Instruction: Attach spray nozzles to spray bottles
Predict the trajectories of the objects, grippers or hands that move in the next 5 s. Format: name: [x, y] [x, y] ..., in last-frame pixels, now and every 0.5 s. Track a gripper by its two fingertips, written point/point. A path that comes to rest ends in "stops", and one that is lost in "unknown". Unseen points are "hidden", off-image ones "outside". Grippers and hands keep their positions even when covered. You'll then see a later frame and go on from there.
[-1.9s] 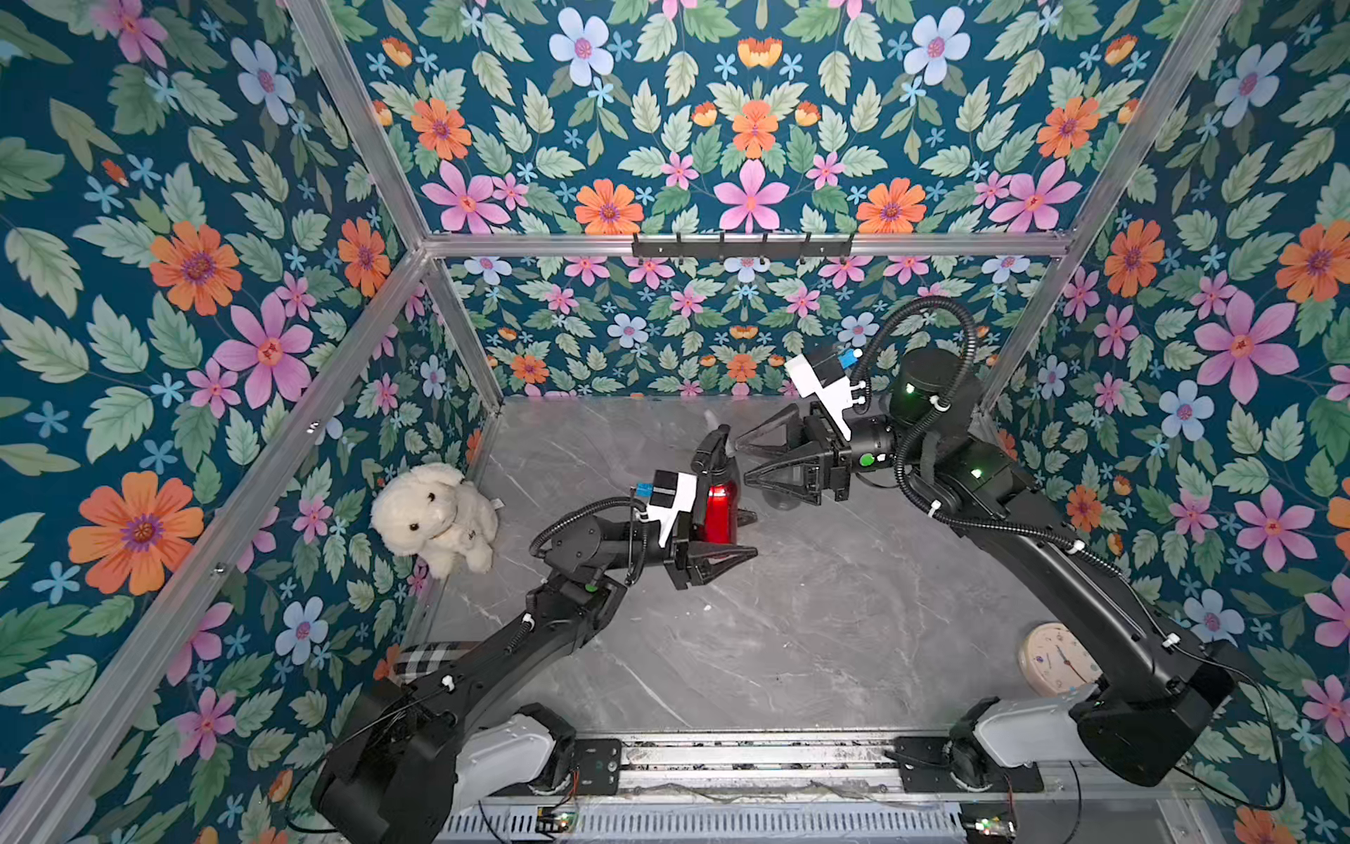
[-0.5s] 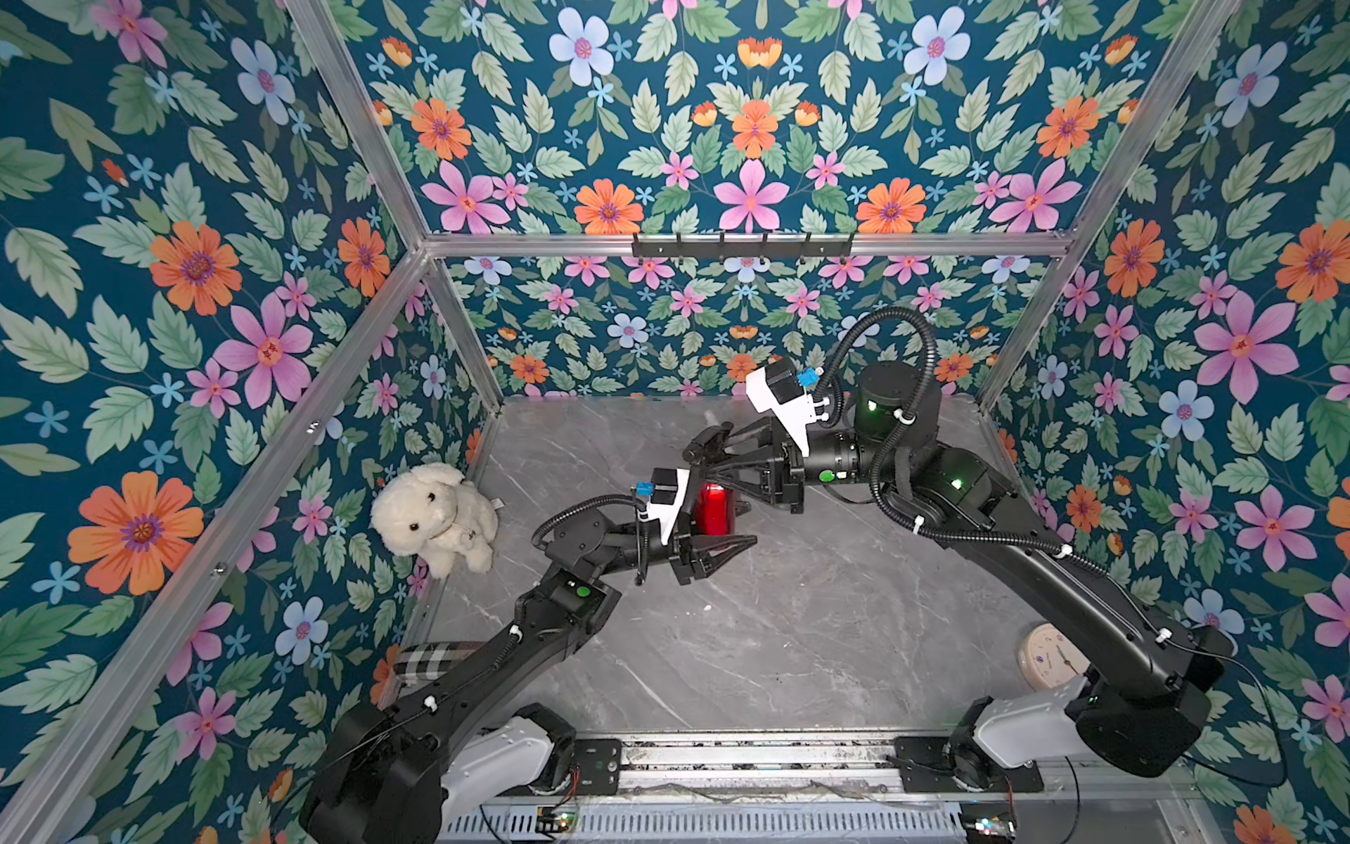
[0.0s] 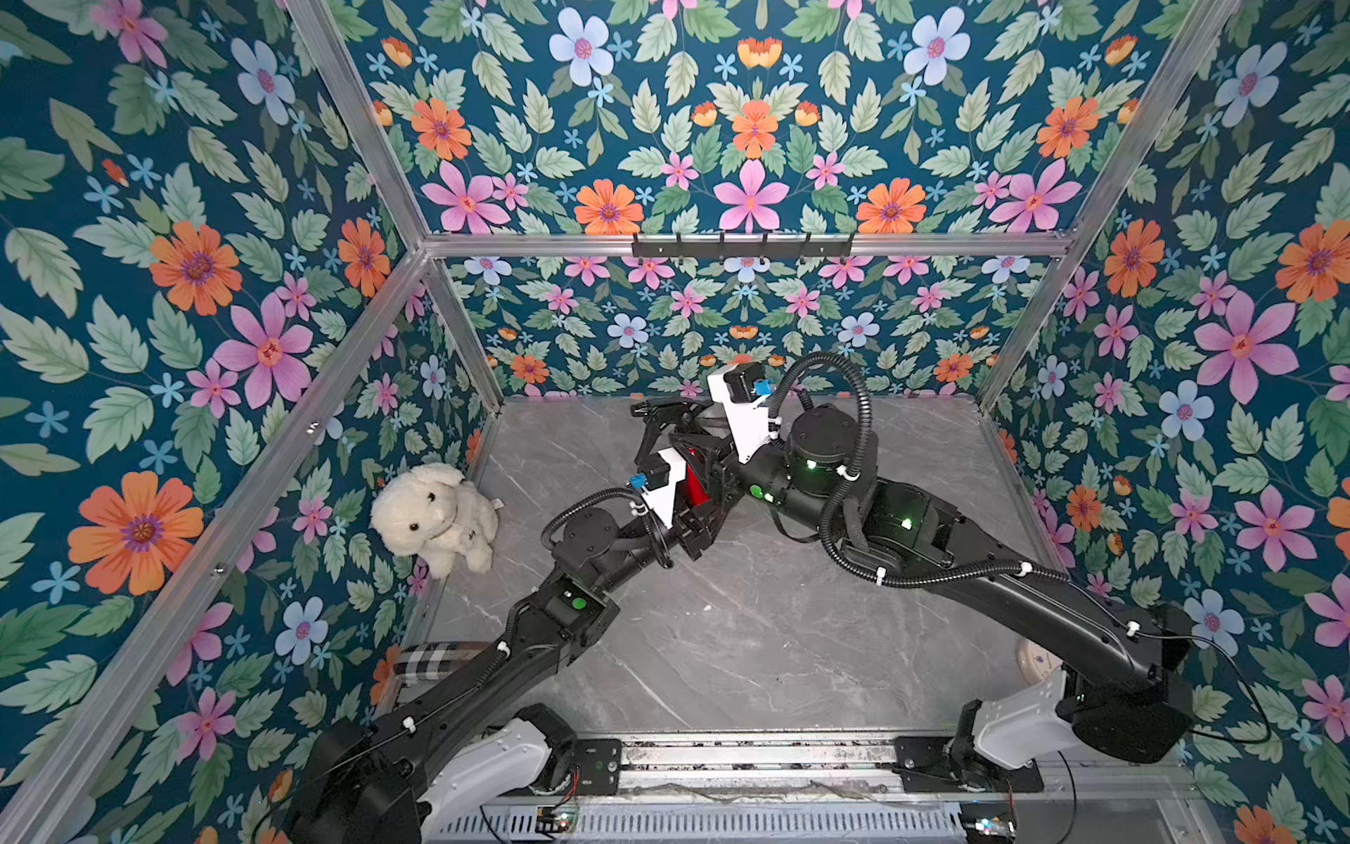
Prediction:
red spray bottle: [694, 485] [705, 485] [717, 491] [726, 502] [728, 503] [712, 490] [705, 481] [710, 485] [728, 502] stops
black spray nozzle: [669, 424] [690, 428] [709, 424] [724, 429] [726, 428] [711, 411] [710, 406] [722, 415] [745, 437] [738, 444] [738, 449]
robot's left gripper: [724, 471]/[745, 492] [727, 472]/[749, 494] [736, 477]/[755, 503] [756, 497]/[767, 528] [758, 498]/[768, 529] [740, 475]/[757, 502] [723, 463]/[747, 483] [727, 468]/[749, 491] [755, 497]/[768, 527] stops
robot's right gripper: [668, 448]/[683, 437] [682, 465]/[714, 443] [754, 461]/[770, 432] [745, 468]/[743, 440] [725, 471]/[724, 455] [698, 453]/[709, 441] [686, 444]/[713, 433] [753, 476]/[779, 445] [777, 400]/[797, 386] [745, 478]/[756, 449] [730, 471]/[739, 448]

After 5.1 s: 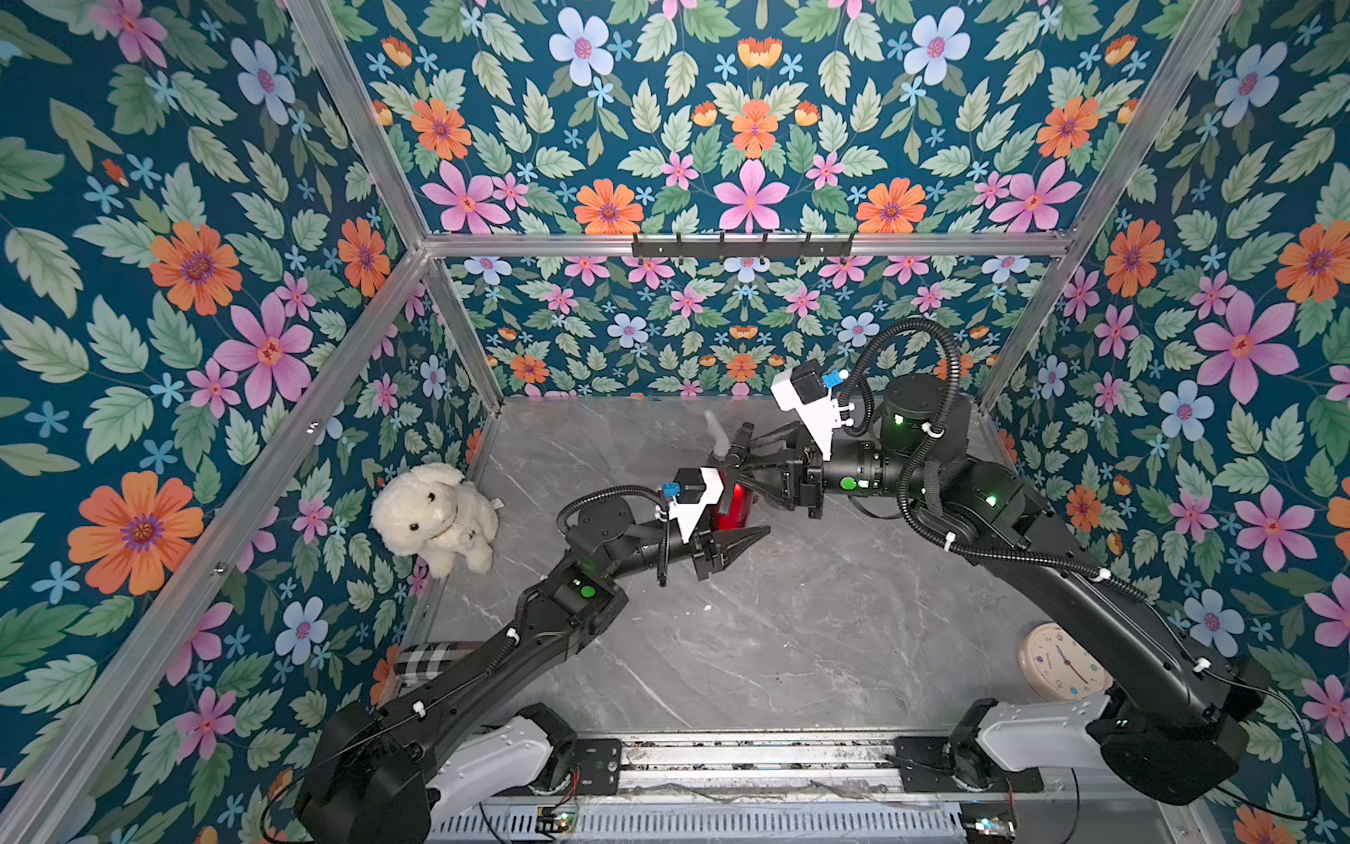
red spray bottle: [730, 504] [719, 496] [707, 488] [715, 487] [731, 509] [735, 514] [728, 507] [712, 490] [704, 479] [712, 480] [720, 488]
black spray nozzle: [738, 449] [722, 439] [710, 431] [713, 432] [729, 452] [730, 459] [716, 454] [693, 435] [684, 421] [693, 424] [708, 428]
robot's left gripper: [757, 498]/[769, 527] [738, 472]/[757, 497] [730, 468]/[751, 490] [739, 475]/[757, 501] [761, 506]/[770, 536] [769, 513]/[775, 545] [763, 503]/[772, 535] [743, 470]/[760, 497] [728, 459]/[749, 481] [730, 460]/[751, 484] [738, 473]/[756, 498]
robot's right gripper: [728, 470]/[735, 453] [697, 450]/[711, 438] [691, 453]/[717, 436] [746, 484]/[764, 455] [749, 477]/[750, 447] [736, 482]/[733, 462] [719, 477]/[721, 460] [689, 457]/[702, 442] [678, 445]/[698, 435] [685, 488]/[720, 455] [760, 463]/[776, 430]

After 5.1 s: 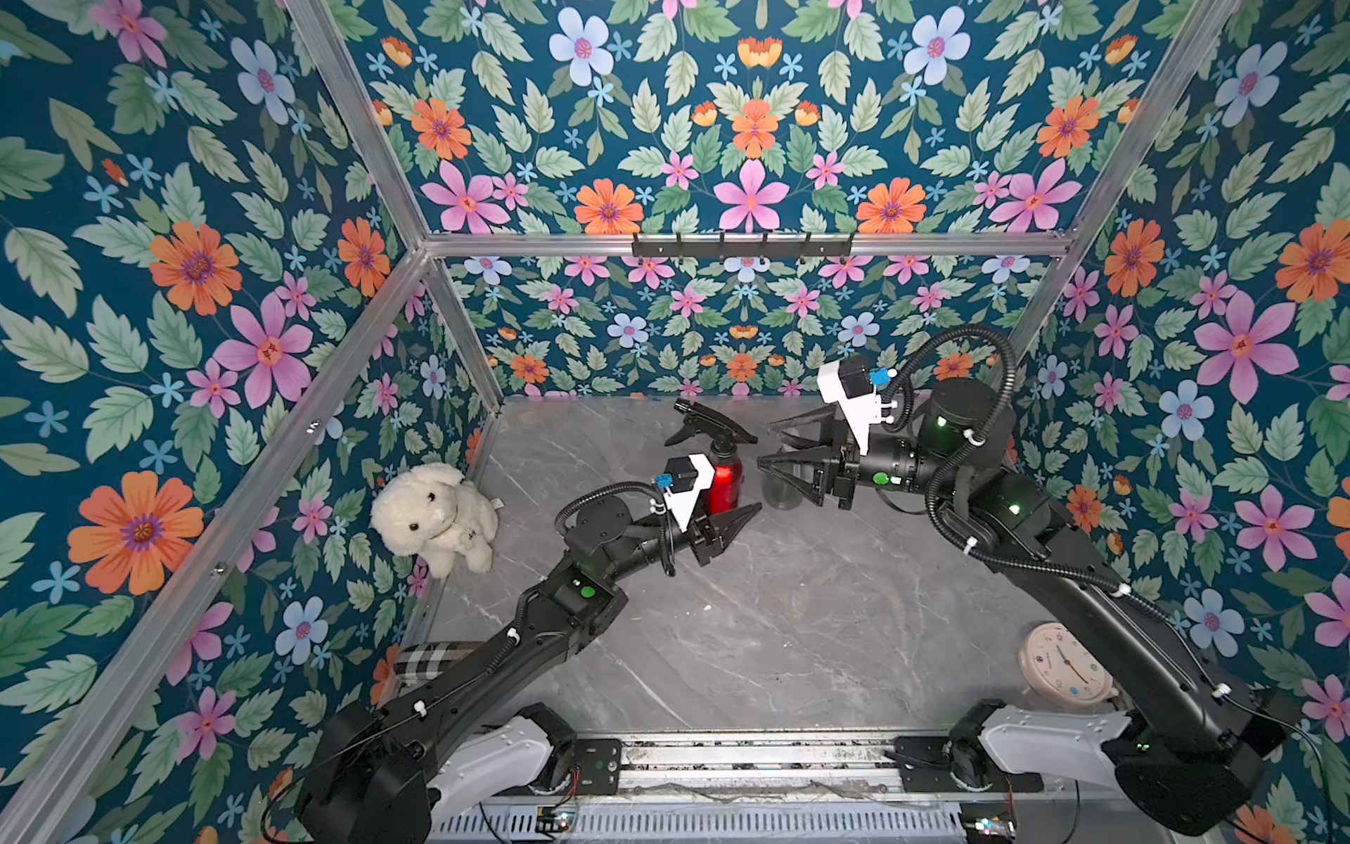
red spray bottle: [721, 490] [729, 501] [732, 502] [712, 486] [715, 486] [732, 499] stops
robot's left gripper: [743, 478]/[760, 504] [762, 497]/[772, 526] [762, 494]/[773, 523] [736, 461]/[757, 484] [732, 459]/[754, 481] [764, 498]/[773, 528] [773, 511]/[777, 543] [772, 508]/[777, 539] [762, 493]/[773, 521] stops
robot's right gripper: [759, 461]/[768, 431] [740, 486]/[736, 458] [729, 473]/[729, 457] [691, 449]/[706, 437] [704, 483]/[732, 453] [759, 478]/[762, 446] [739, 484]/[738, 459] [724, 475]/[728, 458] [715, 475]/[732, 443] [719, 462]/[732, 438] [725, 443]/[727, 438]

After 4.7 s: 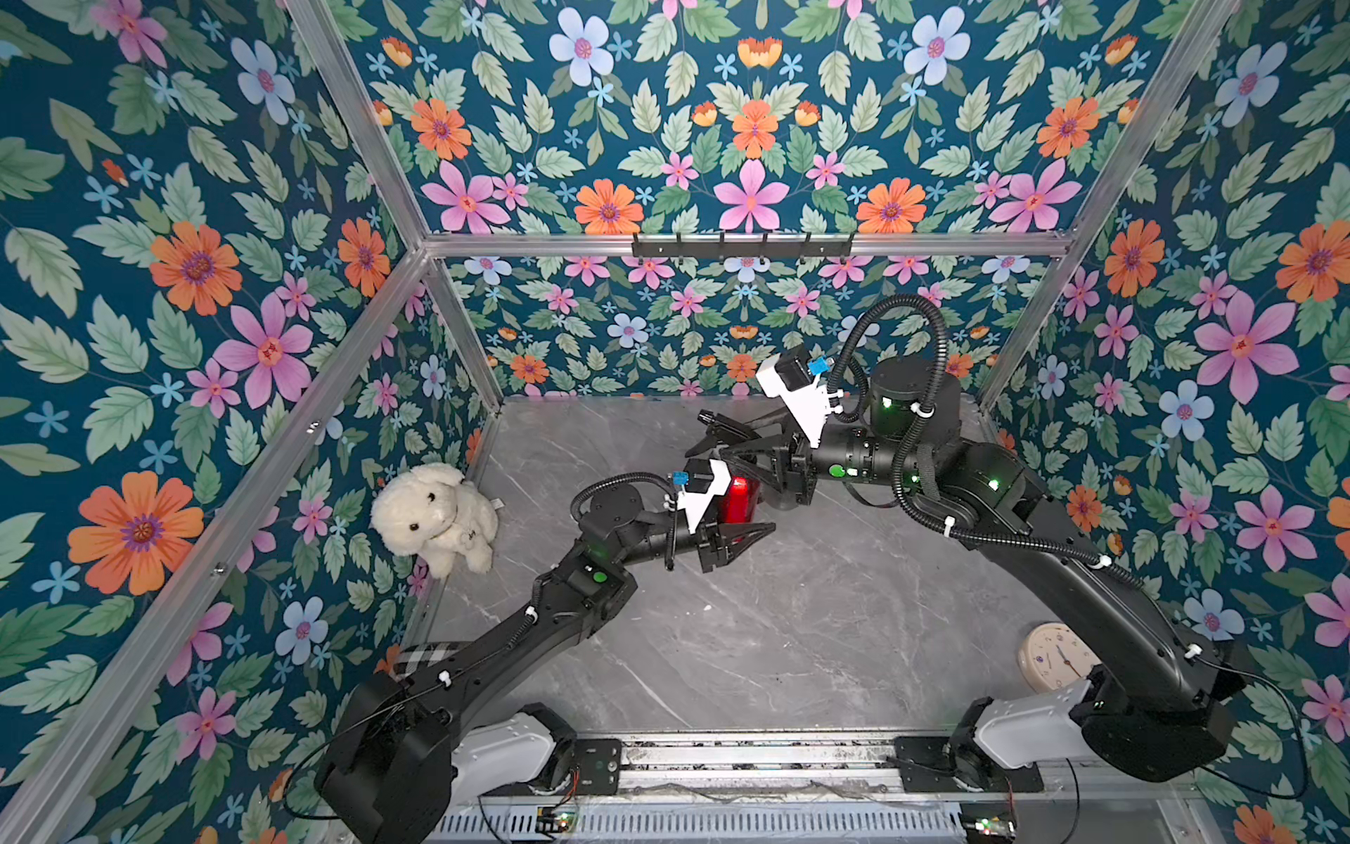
red spray bottle: [736, 502] [738, 502] [733, 499] [745, 511] [762, 527] [752, 538] [746, 547] stops
black spray nozzle: [728, 439] [728, 439] [735, 439] [745, 454] [755, 473] [749, 487] [744, 499] stops
robot's left gripper: [764, 497]/[775, 526] [760, 488]/[777, 532] [743, 475]/[773, 525] [735, 476]/[769, 521] [707, 479]/[746, 523] [681, 471]/[729, 504] [678, 471]/[726, 503] [674, 470]/[723, 501] [640, 448]/[699, 460] [542, 472]/[597, 459] [521, 524]/[574, 513]
robot's right gripper: [721, 454]/[731, 435] [723, 445]/[727, 435] [729, 447]/[735, 438] [744, 445]/[752, 437] [752, 478]/[760, 472] [744, 498]/[752, 493] [740, 499]/[749, 494] [735, 497]/[755, 484] [788, 439]/[830, 429] [860, 437]/[916, 448] [888, 440]/[942, 459]

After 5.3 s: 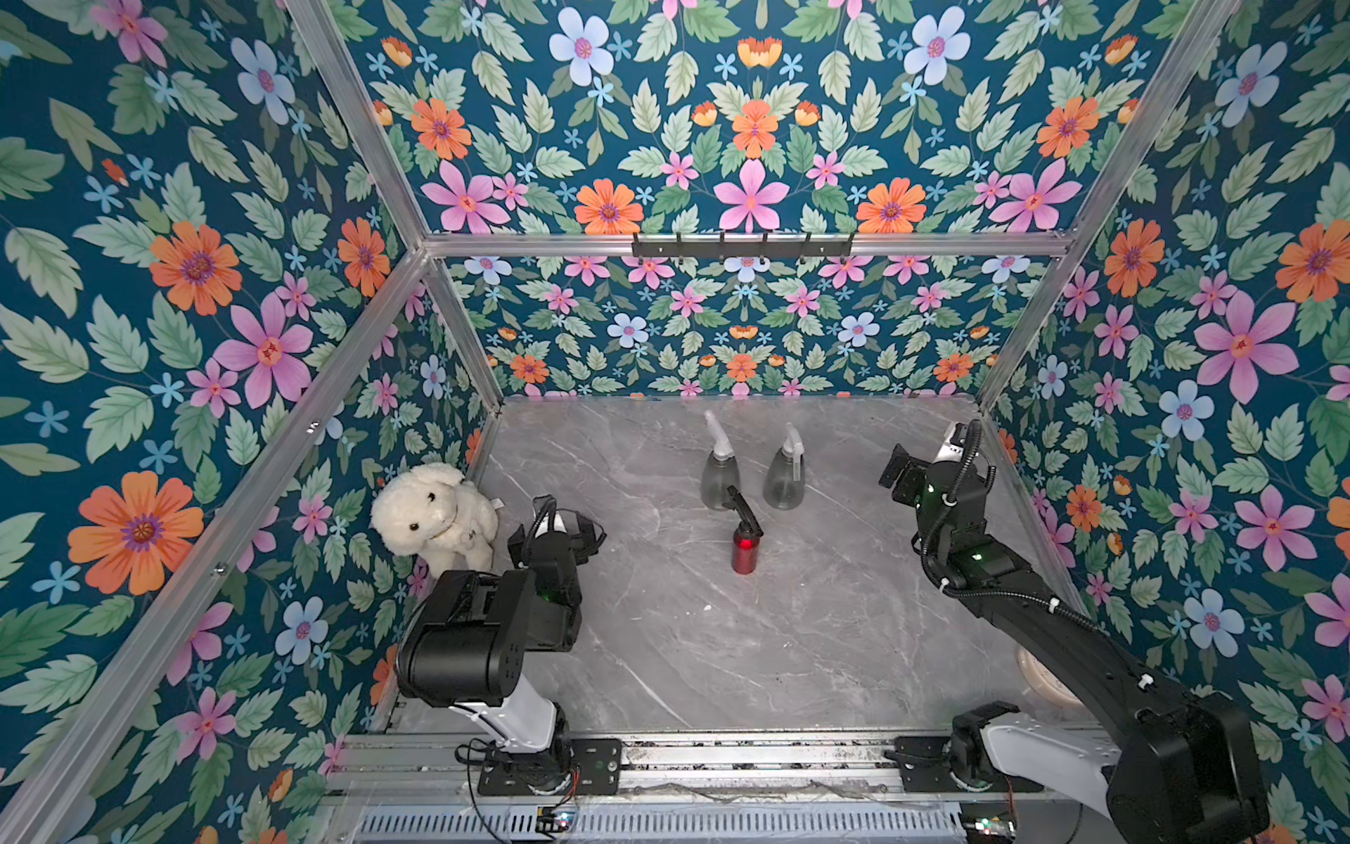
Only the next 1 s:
robot's right gripper: [899, 449]/[954, 467] [921, 491]/[977, 503] [917, 515]/[970, 527]

